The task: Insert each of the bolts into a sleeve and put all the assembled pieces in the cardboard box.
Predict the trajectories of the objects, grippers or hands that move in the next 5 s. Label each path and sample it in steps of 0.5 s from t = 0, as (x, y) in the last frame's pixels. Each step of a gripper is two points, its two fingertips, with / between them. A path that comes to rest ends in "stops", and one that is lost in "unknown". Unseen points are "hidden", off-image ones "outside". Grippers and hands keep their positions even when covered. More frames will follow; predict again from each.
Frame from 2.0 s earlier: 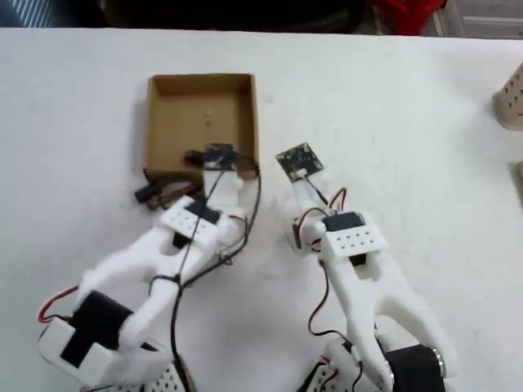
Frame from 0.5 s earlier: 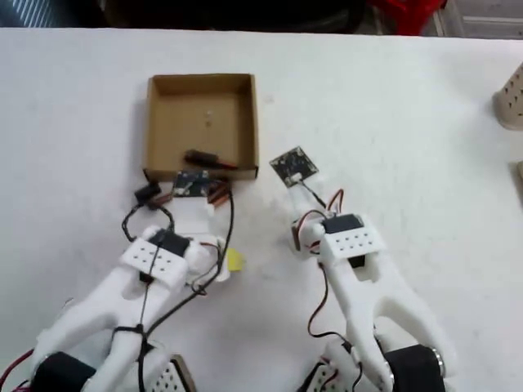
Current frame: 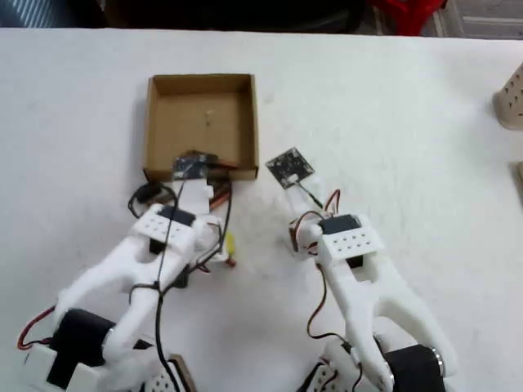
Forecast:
copper-coloured bolt: (215, 244) (206, 252) (202, 256) hidden (201, 254) (201, 254) (200, 252) (197, 249) (195, 246) stops
black sleeve: (181, 274) (181, 274) (181, 274) (181, 274) (181, 274) (181, 274) (179, 273) (177, 273) hidden (141, 273) (141, 273)
left gripper: (231, 243)/(191, 239) (219, 243)/(193, 239) (212, 247)/(195, 243) (218, 256)/(189, 245) (228, 265)/(188, 245) (217, 252)/(185, 236) (215, 247)/(186, 233) (214, 245)/(187, 233) (213, 244)/(188, 232) (213, 244)/(188, 232) (209, 243)/(190, 233)

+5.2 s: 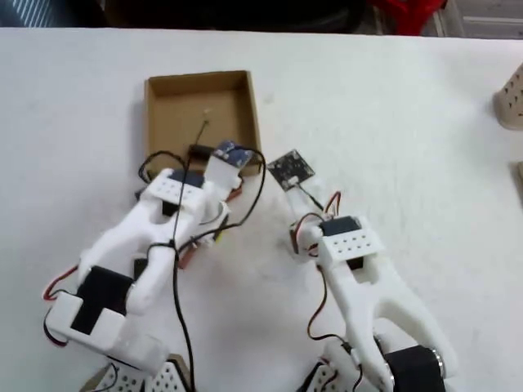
copper-coloured bolt: (196, 244) (198, 243) (197, 243) (197, 242) (192, 240) hidden hidden (168, 135) (206, 151) (231, 162) (239, 162)
black sleeve: hidden hidden hidden (264, 187) (266, 175) (265, 175) (244, 199) (245, 203) (247, 206) stops
left gripper: (206, 243)/(192, 234) (205, 240)/(195, 234) (204, 239)/(194, 233) (204, 238)/(193, 232) (199, 234)/(188, 229) (176, 198)/(163, 197) (170, 180)/(157, 179) (177, 134)/(162, 133) (215, 151)/(199, 149) (241, 162)/(224, 159) (249, 162)/(233, 159)
right gripper: (294, 225)/(308, 220) (279, 212)/(293, 206) (268, 202)/(283, 194) (256, 191)/(273, 182) (255, 176)/(274, 170) (254, 175)/(273, 169) (235, 199)/(252, 192) (235, 203)/(253, 195) (238, 206)/(254, 199) stops

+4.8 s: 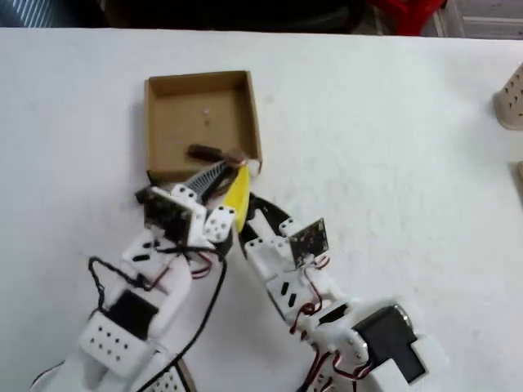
copper-coloured bolt: (235, 163) (245, 160) (245, 160) (247, 160) (251, 161) (248, 167) (245, 180) (245, 192) (248, 203) (248, 203) (253, 203)
left gripper: (245, 163)/(229, 160) (254, 159)/(239, 157) (254, 160)/(239, 158) (256, 160)/(241, 158) (259, 161)/(244, 158) (257, 169)/(242, 166) (253, 180)/(238, 177) (274, 198)/(236, 182) (255, 191)/(213, 174) (176, 133)/(166, 134) (126, 182)/(117, 184)

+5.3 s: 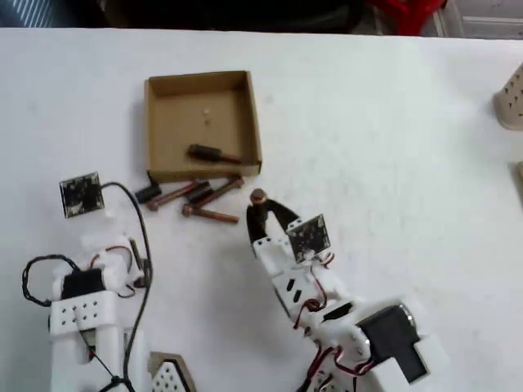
assembled bolt and sleeve: (214, 154) (214, 154) (214, 154) (214, 154) hidden (214, 154) (214, 154) (214, 155) (214, 156) (213, 160) (211, 165)
copper-coloured bolt: (258, 203) (253, 191) hidden hidden hidden hidden hidden hidden hidden hidden hidden
black sleeve: (259, 210) (254, 195) (226, 170) hidden hidden hidden hidden hidden hidden hidden hidden
left gripper: (100, 217)/(91, 218) (100, 226)/(91, 227) (100, 226)/(91, 227) (100, 226)/(91, 227) (91, 231)/(82, 233) stops
right gripper: (250, 207)/(267, 201) (244, 195)/(261, 187) (221, 172)/(235, 162) (194, 167)/(204, 155) (175, 146)/(187, 134) (214, 124)/(228, 115) (243, 111)/(258, 104) (236, 125)/(250, 117) (221, 137)/(235, 129) (212, 144)/(228, 135) (231, 145)/(250, 138)

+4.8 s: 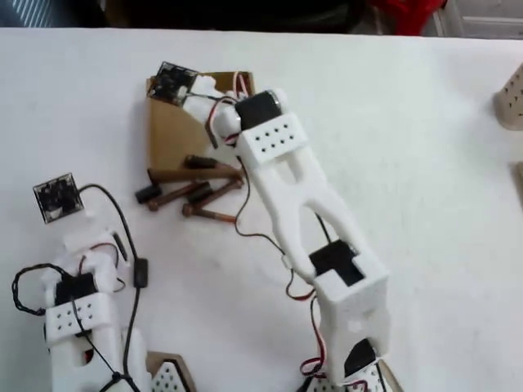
cardboard box: (204, 127) (204, 127) (204, 127) (203, 126) (203, 125) (203, 126) (206, 130) (213, 136) (222, 143) (232, 151) (239, 157)
assembled bolt and sleeve: (212, 165) (210, 164) (210, 164) (210, 164) (210, 164) (210, 164) (211, 168) (218, 176) (226, 185) (234, 195) (241, 201)
copper-coloured bolt: hidden (223, 149) (223, 149) (223, 148) (222, 147) (222, 148) (225, 153) (231, 161) (239, 170) (248, 180) (254, 187)
black sleeve: hidden (218, 144) (218, 144) (218, 144) (217, 142) (217, 143) (219, 148) (225, 156) (233, 165) (241, 174) (248, 181)
black sleeve: (199, 194) (199, 194) (199, 194) (199, 194) (199, 194) (199, 194) (200, 195) (202, 201) (205, 209) (207, 217) (208, 224)
copper-coloured bolt: (174, 195) (174, 195) (174, 195) (174, 195) (174, 195) (174, 195) (175, 197) (176, 201) (177, 206) (178, 212) (179, 216)
copper-coloured bolt: (218, 194) (218, 194) (218, 194) (218, 194) (218, 194) (218, 194) (219, 197) (222, 204) (225, 213) (228, 221) (230, 228)
copper-coloured bolt: (210, 214) (210, 214) (210, 214) (210, 214) (210, 214) (210, 214) (210, 215) (210, 220) (210, 227) (209, 234) (210, 241)
right gripper: (212, 144)/(232, 135) (258, 148)/(278, 142) (263, 147)/(284, 142) (251, 131)/(273, 126) (245, 127)/(268, 120) (243, 143)/(263, 136) (249, 148)/(262, 143) (258, 155)/(269, 151) (267, 164)/(278, 161) (277, 174)/(288, 171) (286, 178)/(298, 174)

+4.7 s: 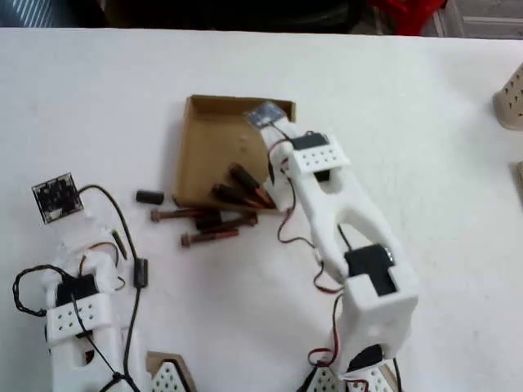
cardboard box: (235, 154) (241, 159) (245, 162) stops
assembled bolt and sleeve: (238, 198) (244, 202) (248, 204) stops
copper-coloured bolt: (251, 184) (256, 189) (259, 192) hidden (259, 192) stops
black sleeve: (244, 178) (250, 183) (253, 186) hidden (253, 186) stops
left gripper: (87, 232)/(78, 234) (87, 232)/(78, 234) (82, 233)/(73, 236) (24, 247)/(16, 253) outside outside outside outside outside outside outside
right gripper: (281, 178)/(292, 175) (289, 178)/(303, 174) (300, 182)/(317, 177) (271, 226)/(288, 216) (208, 273)/(219, 259) (156, 276)/(170, 260) (136, 273)/(155, 259) (138, 269)/(157, 258) (134, 273)/(156, 262) (132, 278)/(155, 268) (133, 279)/(153, 270)

